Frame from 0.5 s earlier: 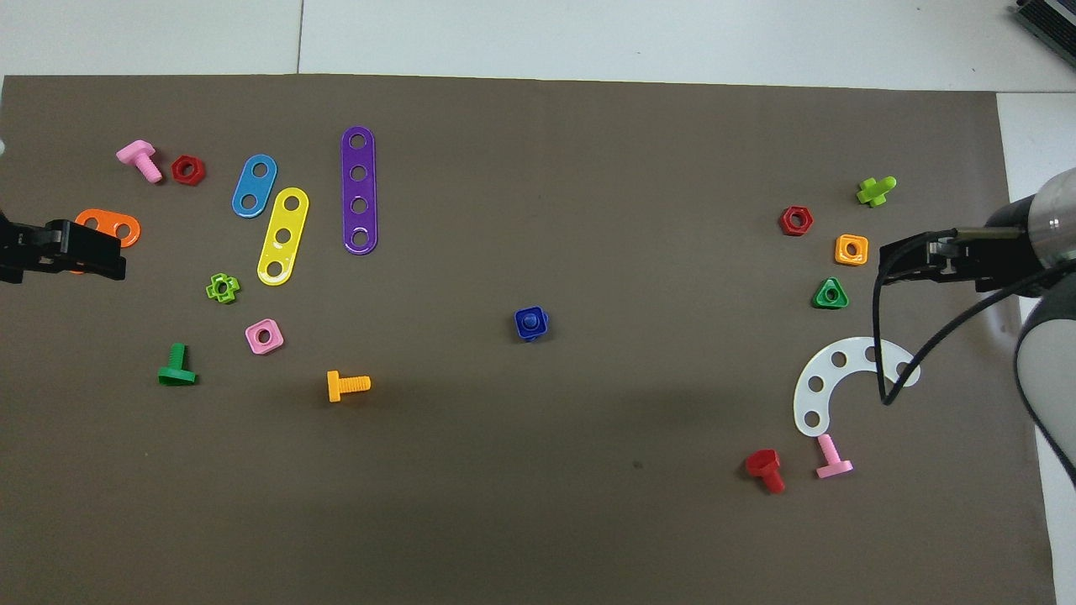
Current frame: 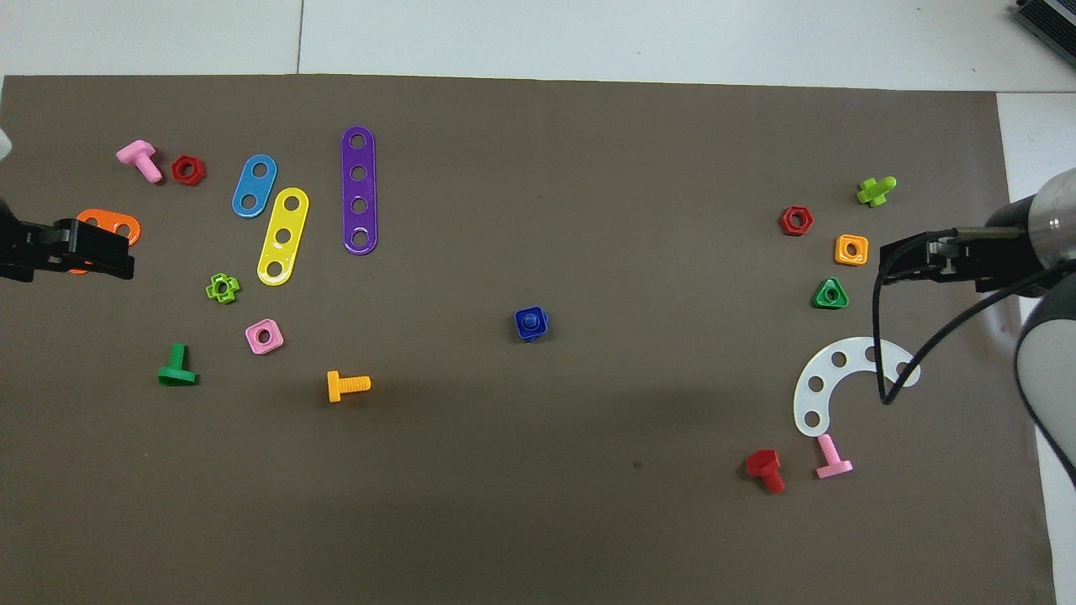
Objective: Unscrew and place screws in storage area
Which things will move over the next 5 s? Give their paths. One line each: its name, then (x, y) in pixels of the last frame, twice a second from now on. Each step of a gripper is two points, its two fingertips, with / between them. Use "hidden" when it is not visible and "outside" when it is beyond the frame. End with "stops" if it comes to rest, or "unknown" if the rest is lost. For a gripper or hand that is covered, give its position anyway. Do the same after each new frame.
blue square nut: (531, 321) (531, 321) (531, 321) (531, 321) hidden hidden hidden (476, 267) (380, 266) (325, 298) (325, 312)
robot's left gripper: (143, 269)/(49, 270) (349, 266)/(276, 274) (499, 264)/(441, 282) (557, 301)/(511, 311) (551, 315)/(510, 324) (545, 319)/(516, 325) (544, 316)/(516, 322) (518, 276)/(489, 286) (388, 252)/(358, 259) (339, 295)/(311, 297) (340, 305)/(287, 309)
robot's right gripper: (978, 281)/(887, 274) (977, 282)/(886, 274) (975, 284)/(884, 276) (973, 286)/(883, 278) (973, 289)/(883, 281) (973, 290)/(883, 282) (973, 290)/(883, 282) (972, 277)/(882, 269) (810, 272)/(731, 260) (639, 283)/(573, 273) (576, 302)/(520, 298)

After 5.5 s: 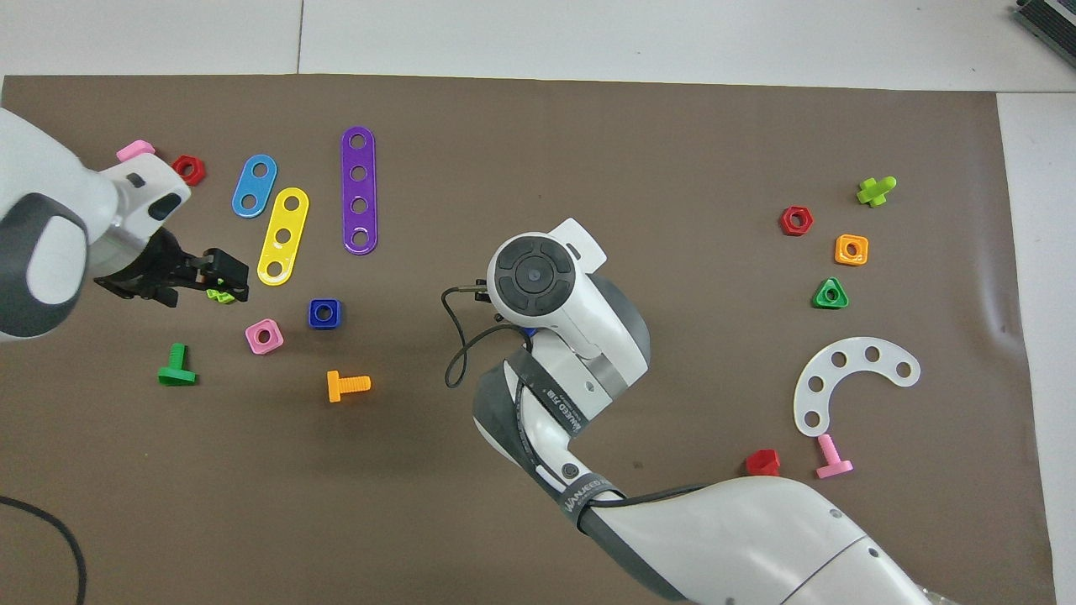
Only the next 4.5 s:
blue triangular-head screw: (530, 321) hidden hidden hidden hidden (734, 269) stops
robot's left gripper: (245, 291)/(179, 297) (129, 296)/(44, 299) (100, 304)/(5, 305) (100, 303)/(4, 304) (81, 297)/outside (43, 260)/outside (62, 227)/outside (76, 246)/outside (77, 245)/outside (87, 253)/outside
robot's right gripper: (554, 298)/(509, 295) (548, 308)/(513, 306) (536, 312)/(524, 311) (563, 292)/(550, 291) (705, 261)/(693, 260) (752, 259)/(740, 258) (767, 262)/(737, 258) (837, 239)/(772, 228) (939, 252)/(856, 237) (993, 267)/(898, 251)

